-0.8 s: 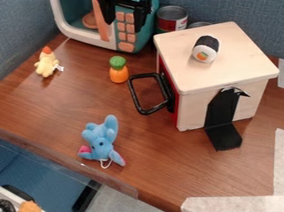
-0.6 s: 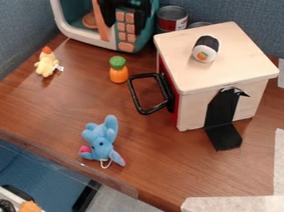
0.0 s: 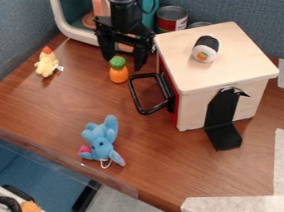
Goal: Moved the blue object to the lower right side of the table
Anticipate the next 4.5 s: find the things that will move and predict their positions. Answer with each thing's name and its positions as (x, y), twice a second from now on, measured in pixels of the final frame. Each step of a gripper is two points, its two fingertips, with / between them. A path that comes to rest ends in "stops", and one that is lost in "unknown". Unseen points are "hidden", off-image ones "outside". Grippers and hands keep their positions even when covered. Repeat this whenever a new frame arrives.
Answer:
blue plush elephant: (101, 142) (101, 142) (101, 142) (101, 143) (101, 145) (112, 148) (133, 153) (156, 163) (176, 162) (181, 159)
black robot gripper: (108, 61)/(137, 70) (97, 84)/(127, 96) (88, 103)/(119, 117) (78, 120)/(109, 135) (74, 133)/(100, 146) (89, 139)/(108, 149) (111, 141)/(125, 149) (137, 149)/(146, 156) (158, 150)/(167, 157) (165, 147)/(175, 153)

